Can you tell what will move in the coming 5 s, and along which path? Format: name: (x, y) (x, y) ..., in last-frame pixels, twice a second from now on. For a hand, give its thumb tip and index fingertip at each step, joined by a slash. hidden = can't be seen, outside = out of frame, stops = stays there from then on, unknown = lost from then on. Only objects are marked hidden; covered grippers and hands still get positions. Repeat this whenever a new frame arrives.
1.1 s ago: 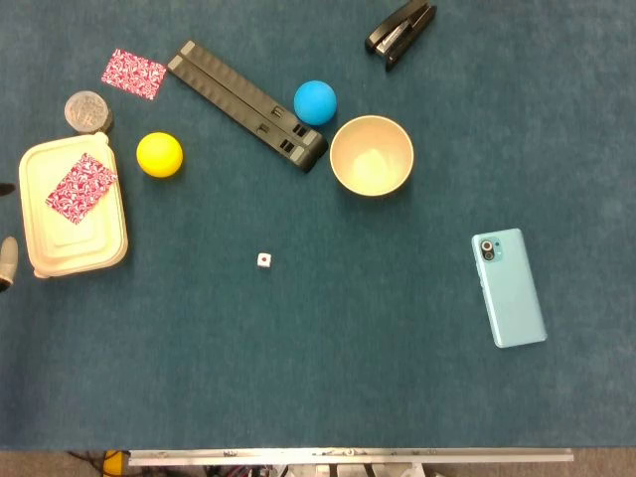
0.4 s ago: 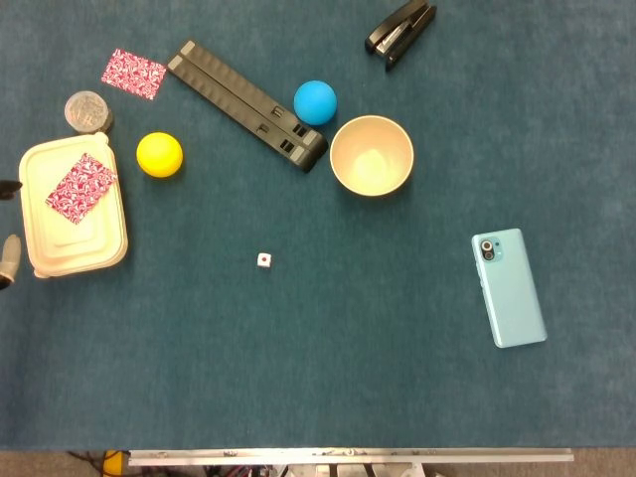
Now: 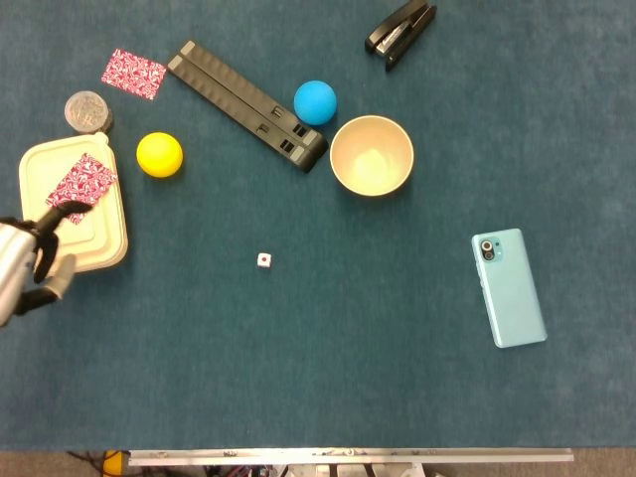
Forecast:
small white die: (264, 260) (264, 260) (264, 260) (264, 260) (264, 260) (264, 259) (264, 249) (263, 242) (262, 240) (262, 238) (260, 226)
five-fingered robot hand: (71, 257)/(90, 208) (131, 282)/(162, 245) (156, 302)/(189, 265) (198, 315)/(226, 267) (227, 317)/(255, 270) (241, 313)/(268, 267) (242, 302)/(269, 255) (243, 296)/(268, 249) (244, 296)/(267, 249) (244, 290)/(267, 245) (242, 279)/(264, 234)

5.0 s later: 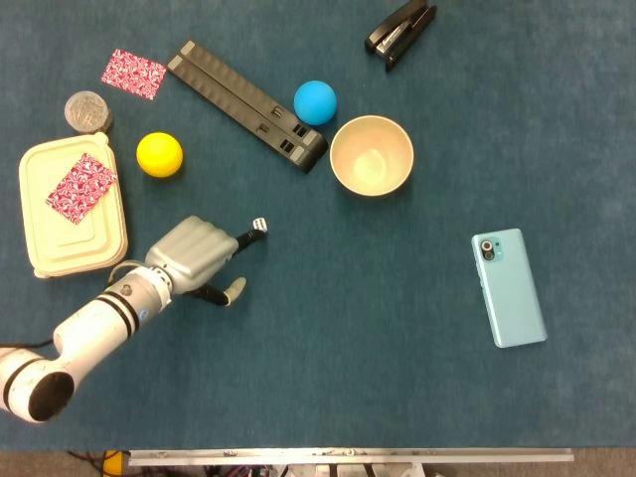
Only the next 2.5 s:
five-fingered robot hand: (242, 279)/(264, 234) (243, 275)/(266, 230) (238, 268)/(258, 223) (215, 247)/(232, 195) (149, 216)/(152, 151) (85, 208)/(74, 133)

